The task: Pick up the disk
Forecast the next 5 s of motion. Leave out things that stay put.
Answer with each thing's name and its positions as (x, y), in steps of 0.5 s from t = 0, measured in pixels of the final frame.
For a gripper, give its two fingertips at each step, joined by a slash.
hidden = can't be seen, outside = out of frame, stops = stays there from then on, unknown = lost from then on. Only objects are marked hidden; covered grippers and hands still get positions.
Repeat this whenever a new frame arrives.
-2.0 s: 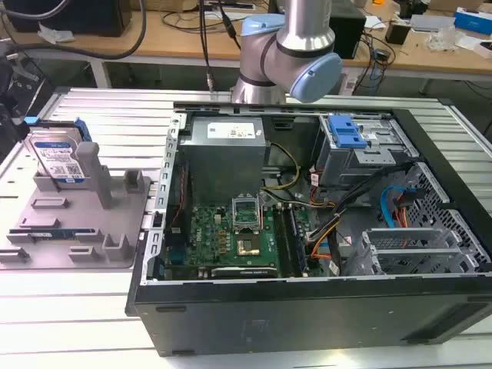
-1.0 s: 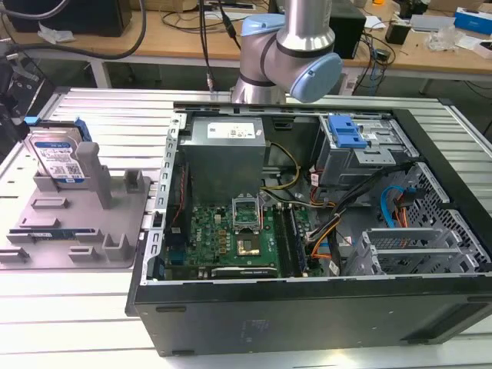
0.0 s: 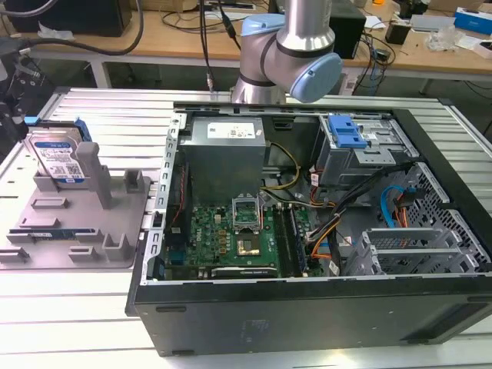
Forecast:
black robot gripper: (16, 141)/(25, 137) (16, 141)/(24, 137) (15, 141)/(23, 138) (15, 140)/(22, 138) (17, 137)/(27, 137) (21, 134)/(35, 133) (20, 134)/(35, 131) (20, 135)/(35, 130) stops

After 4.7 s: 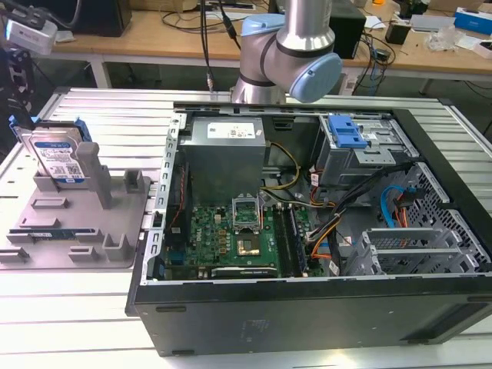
black robot gripper: (19, 137)/(34, 128) (20, 138)/(35, 126) (21, 139)/(36, 125) (20, 141)/(37, 124) (20, 142)/(37, 124) (21, 142)/(37, 123) (23, 140)/(38, 121) (24, 138)/(38, 118) (26, 135)/(38, 116) (24, 130)/(36, 111) (22, 124)/(34, 105)

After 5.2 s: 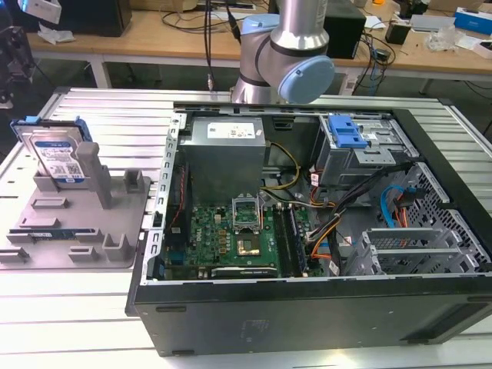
black robot gripper: (21, 121)/(33, 103) (20, 122)/(33, 104) (20, 122)/(32, 104) (20, 123)/(32, 105) (21, 125)/(34, 107) (23, 127)/(35, 110) (24, 128)/(36, 112) (25, 130)/(37, 114) (26, 132)/(37, 115) (26, 133)/(38, 117) (27, 135)/(39, 119)

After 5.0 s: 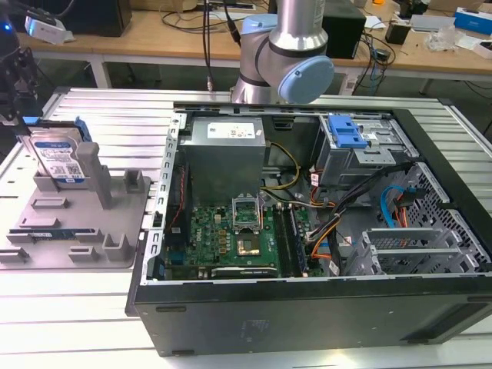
black robot gripper: (27, 135)/(39, 119) (28, 138)/(40, 121) (29, 139)/(41, 123) (29, 140)/(42, 125) (30, 141)/(42, 125) (30, 141)/(42, 126) (32, 141)/(43, 127) stops

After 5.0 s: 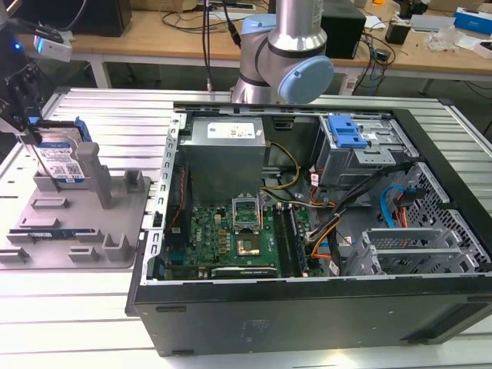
hard disk in blue caddy: (60, 154) (60, 154) (60, 154) (60, 154) (60, 154) (60, 153) (59, 151) (55, 142) (50, 129) (44, 116) (39, 103)
black robot gripper: (35, 144)/(45, 128) (35, 145)/(45, 129) (35, 145)/(44, 130) (35, 144)/(43, 131) (35, 144)/(42, 132) (35, 143)/(41, 132) (34, 141)/(40, 129) (28, 130)/(35, 119) (20, 114)/(27, 102) (12, 98)/(19, 86) (4, 82)/(12, 69)

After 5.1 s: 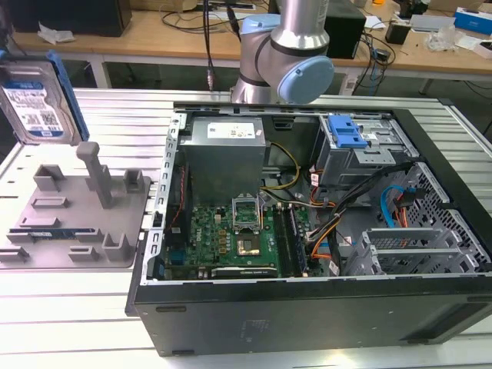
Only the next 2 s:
hard disk in blue caddy: (38, 101) (32, 88) (26, 76) (20, 63) (14, 51)

